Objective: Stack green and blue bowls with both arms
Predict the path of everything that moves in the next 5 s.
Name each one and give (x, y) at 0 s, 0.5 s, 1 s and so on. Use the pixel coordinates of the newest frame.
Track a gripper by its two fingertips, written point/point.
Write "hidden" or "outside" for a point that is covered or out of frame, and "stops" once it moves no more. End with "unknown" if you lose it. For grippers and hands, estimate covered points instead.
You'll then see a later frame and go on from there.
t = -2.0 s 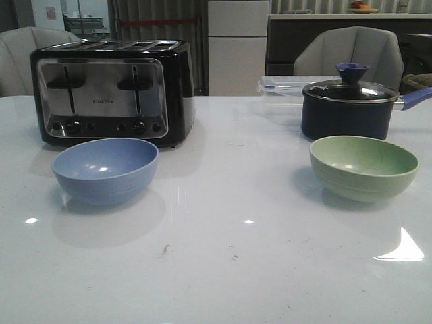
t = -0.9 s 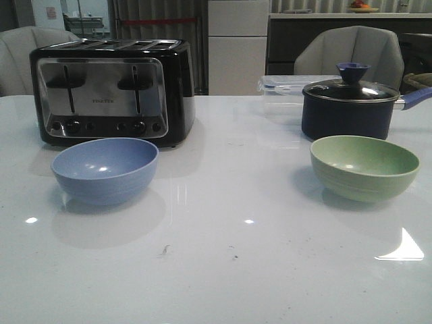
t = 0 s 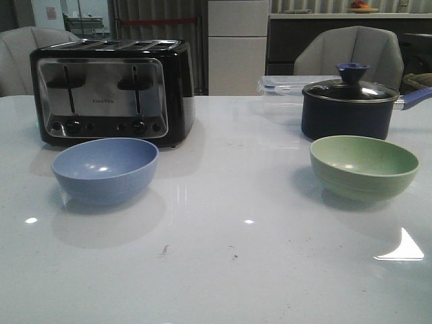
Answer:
green bowl: (365, 168) (365, 168) (365, 168) (365, 168) (351, 153) (301, 163) (216, 203) (217, 214) stops
robot's left gripper: outside outside outside outside outside outside outside outside outside outside (34, 154)/(79, 152)
robot's right gripper: outside outside outside (405, 163)/outside (403, 171)/(419, 172) (327, 142)/(341, 141) (252, 193)/(264, 190) (235, 179)/(264, 172) (304, 70)/(340, 65) outside outside

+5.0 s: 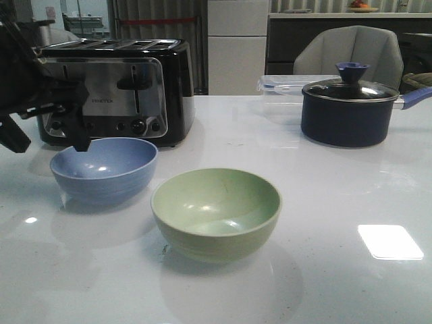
blue bowl: (105, 171) (105, 170) (109, 145) (183, 110) (209, 171) (215, 189) (215, 193) stops
robot's left gripper: (35, 155)/(81, 153) (62, 172)/(80, 172) (71, 140)/(80, 140) (140, 95)/(149, 96) (175, 148)/(183, 150) (172, 169)/(190, 175) (128, 89)/(154, 96) outside outside outside outside

